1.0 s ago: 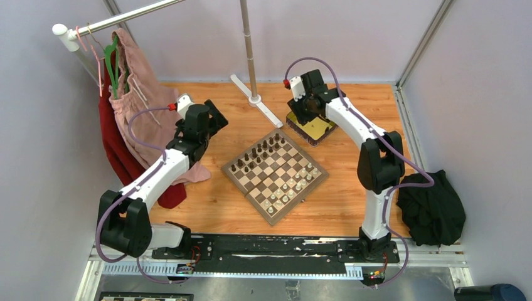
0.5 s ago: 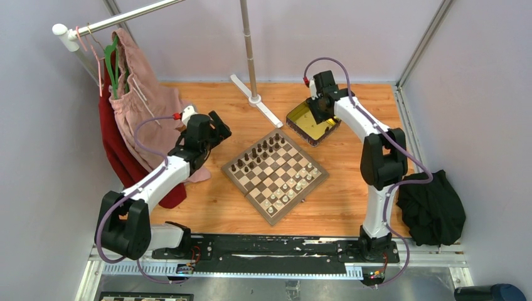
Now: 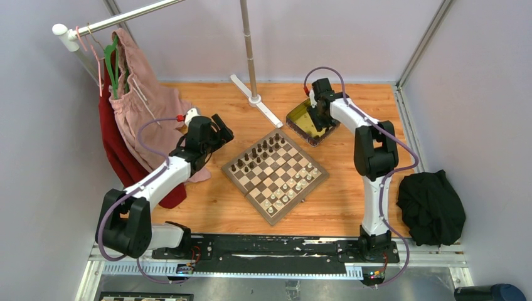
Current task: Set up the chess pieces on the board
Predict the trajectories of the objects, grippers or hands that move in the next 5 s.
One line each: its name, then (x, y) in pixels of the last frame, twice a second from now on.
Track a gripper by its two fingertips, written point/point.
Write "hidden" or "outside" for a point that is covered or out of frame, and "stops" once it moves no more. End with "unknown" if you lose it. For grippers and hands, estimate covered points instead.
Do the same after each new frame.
robot's left gripper: (212, 143)/(231, 131) (214, 145)/(232, 133) (214, 145)/(233, 134) (214, 146)/(232, 134) (206, 141)/(225, 129) (184, 139)/(204, 124) (167, 108)/(186, 90) (156, 87)/(178, 70) (160, 80)/(183, 65) (159, 77)/(183, 63) (159, 75)/(183, 61)
robot's right gripper: (321, 130)/(329, 126) (326, 129)/(331, 128) (327, 127)/(327, 127) (325, 121)/(325, 121) (311, 111)/(311, 111) (272, 130)/(272, 130) (248, 157)/(248, 157) (241, 172)/(241, 172) (238, 176)/(238, 176) stops

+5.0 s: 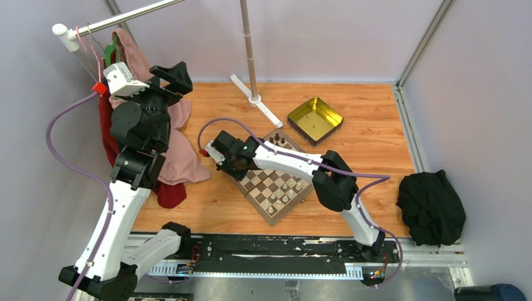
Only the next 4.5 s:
robot's left gripper: (159, 75)/(183, 61) (160, 75)/(184, 62) (161, 75)/(185, 62) (161, 74)/(185, 61) (163, 76)/(187, 63) (162, 75)/(186, 62) (165, 75)/(189, 62) (178, 76)/(203, 64) (199, 83)/(224, 73) (211, 103)/(235, 98)
robot's right gripper: (236, 177)/(236, 177) (238, 175)/(238, 175) (239, 174)/(239, 174) (238, 172)/(238, 172) (237, 175)/(239, 170) (236, 176)/(240, 170) (235, 172)/(239, 166) (238, 167)/(242, 159) (267, 144)/(274, 137) (329, 112)/(342, 109)

